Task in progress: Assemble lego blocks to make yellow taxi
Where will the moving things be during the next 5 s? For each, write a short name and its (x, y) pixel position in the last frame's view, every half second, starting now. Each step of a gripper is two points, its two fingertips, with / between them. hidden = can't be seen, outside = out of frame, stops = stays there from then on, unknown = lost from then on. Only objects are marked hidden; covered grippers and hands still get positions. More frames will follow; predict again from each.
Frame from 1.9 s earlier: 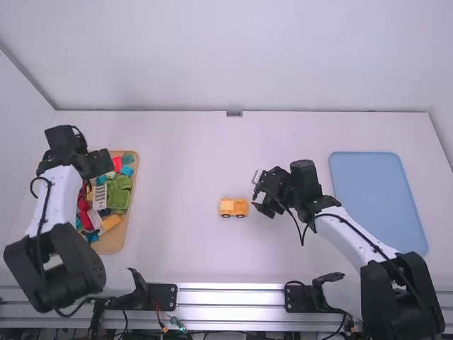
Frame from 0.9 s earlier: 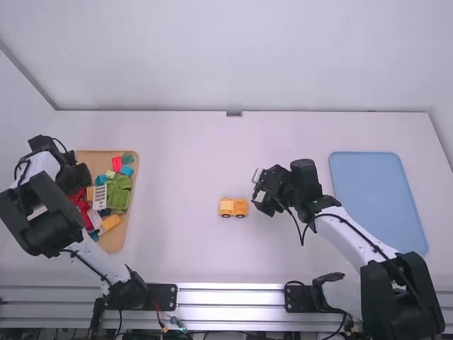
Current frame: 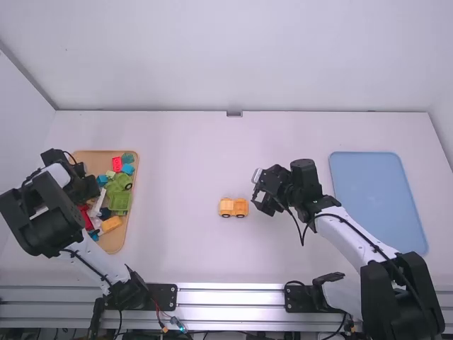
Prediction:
light yellow block: hidden hidden hidden hidden (140, 152) hidden hidden hidden hidden hidden (234, 178)
orange-yellow rectangular block: (111, 224) (113, 226) (112, 234) (112, 234) (112, 234) hidden hidden hidden hidden hidden hidden
robot's left gripper: (87, 198)/(99, 194) (91, 202)/(100, 197) (93, 201)/(99, 198) (98, 196)/(103, 194) (137, 155)/(143, 156) (211, 165)/(215, 169) (232, 178)/(235, 183) (236, 176)/(239, 182) (238, 177)/(241, 183) (233, 164)/(246, 190) (219, 155)/(232, 181)
robot's right gripper: (252, 199)/(263, 172) (252, 199)/(263, 172) (252, 200)/(263, 172) (249, 190)/(263, 164) (243, 167)/(261, 145) (236, 171)/(245, 156) (233, 180)/(241, 173) (236, 181)/(242, 177) (235, 181)/(239, 177) (235, 178)/(238, 176) (235, 177)/(237, 172)

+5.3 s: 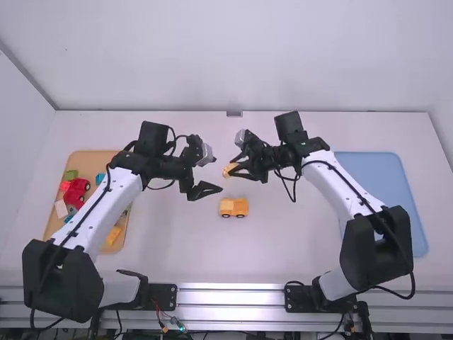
light yellow block: (231, 170) (224, 174) (223, 173) (223, 173) (226, 171) (235, 170) (259, 185) (268, 204) stops
robot's left gripper: (216, 161)/(222, 189) (220, 166)/(222, 191) (220, 169)/(222, 187) (221, 173)/(222, 181) (222, 172)/(222, 181) (225, 166)/(228, 174) (256, 187)/(258, 195) (265, 207)/(266, 214) (260, 204)/(261, 212) (264, 203)/(265, 211) (263, 200)/(264, 214)
robot's right gripper: (229, 172)/(231, 165) (223, 177)/(222, 169) (222, 177)/(221, 169) (222, 177)/(220, 168) (223, 185)/(220, 159) (258, 169)/(264, 138) (288, 181)/(313, 161) (301, 193)/(332, 178) (299, 190)/(328, 175) (295, 188)/(322, 173) (294, 191)/(322, 175)

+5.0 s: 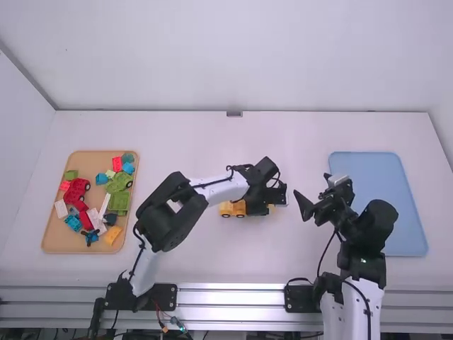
light yellow block: (267, 206) (267, 206) (267, 206) (267, 206) (267, 206) (267, 206) (263, 201) (246, 202) (240, 204) (241, 206) (243, 206)
robot's left gripper: (263, 200)/(264, 214) (262, 188)/(264, 214) (238, 173)/(242, 201) (228, 180)/(229, 210) (228, 179)/(230, 209) (228, 180)/(230, 209) (226, 191)/(228, 218) (234, 197)/(235, 223) (233, 200)/(234, 215) (236, 202)/(236, 217) (238, 203)/(239, 219)
robot's right gripper: (294, 191)/(322, 175) (296, 189)/(323, 175) (273, 212)/(286, 186) (267, 217)/(270, 192) (267, 217)/(266, 196) (265, 210)/(265, 203) (262, 205)/(262, 198) (243, 202)/(243, 195) (240, 210)/(240, 203) (241, 209)/(241, 202) (240, 212)/(240, 195)

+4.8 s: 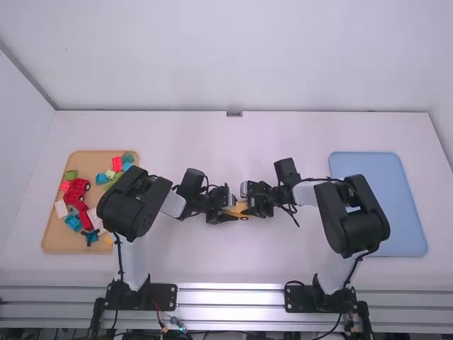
yellow toy car base: (237, 210) (238, 211) (239, 211) (240, 210) (240, 206) (239, 202) stops
light yellow block: (242, 206) (243, 206) (244, 207) (245, 206) (245, 201) (245, 197) stops
robot's left gripper: (237, 202)/(238, 218) (238, 203)/(239, 219) (238, 202)/(239, 218) (239, 203)/(239, 218) (239, 200)/(239, 215) (237, 191)/(238, 210) (225, 187)/(228, 213) (176, 172)/(192, 192) (128, 226)/(137, 197) (126, 229)/(110, 204) (115, 234)/(96, 213)
robot's right gripper: (241, 212)/(241, 197) (243, 200)/(243, 200) (239, 207)/(239, 207) (242, 208)/(242, 208) (252, 195)/(261, 168) (253, 197)/(266, 171) (251, 198)/(264, 171) (249, 192)/(263, 165) (246, 194)/(258, 166) (245, 192)/(258, 165) (243, 189)/(257, 161)

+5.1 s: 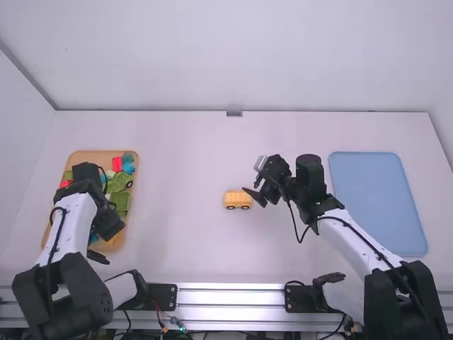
orange-yellow rectangular block: (112, 234) hidden hidden hidden hidden hidden hidden (115, 197) (172, 185) (200, 190) (205, 199)
white ladder piece: (104, 206) (104, 206) (104, 206) (104, 206) (104, 206) (104, 206) (104, 206) hidden (97, 193) (97, 193) hidden
robot's left gripper: (113, 234)/(93, 215) (120, 238)/(101, 221) (122, 240)/(104, 225) (120, 238)/(110, 230) (121, 239)/(110, 231) (117, 238)/(111, 234) (116, 243)/(110, 238) (106, 196)/(107, 188) (168, 179)/(175, 180) (199, 191)/(201, 198) (203, 197)/(203, 204)

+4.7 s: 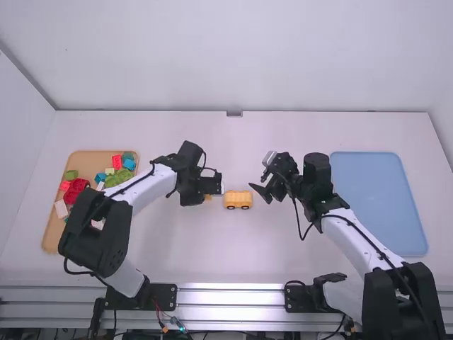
orange-yellow rectangular block: (204, 196) (205, 200) (205, 201) (205, 201) (205, 201) (205, 201) (205, 201) (205, 201) (206, 198) (206, 194) (221, 195)
robot's left gripper: (201, 193)/(202, 200) (204, 197)/(204, 204) (205, 195)/(205, 206) (204, 185)/(206, 211) (209, 190)/(207, 216) (203, 185)/(203, 212) (204, 187)/(205, 212) (205, 194)/(205, 209) (206, 198)/(206, 205) (205, 192)/(206, 199) (224, 192)/(223, 199)
robot's right gripper: (250, 183)/(266, 158) (249, 183)/(266, 158) (249, 183)/(266, 158) (249, 183)/(266, 158) (250, 184)/(265, 157) (246, 190)/(260, 163) (244, 196)/(256, 168) (245, 199)/(254, 171) (248, 200)/(258, 173) (246, 212)/(249, 185) (240, 213)/(241, 187)

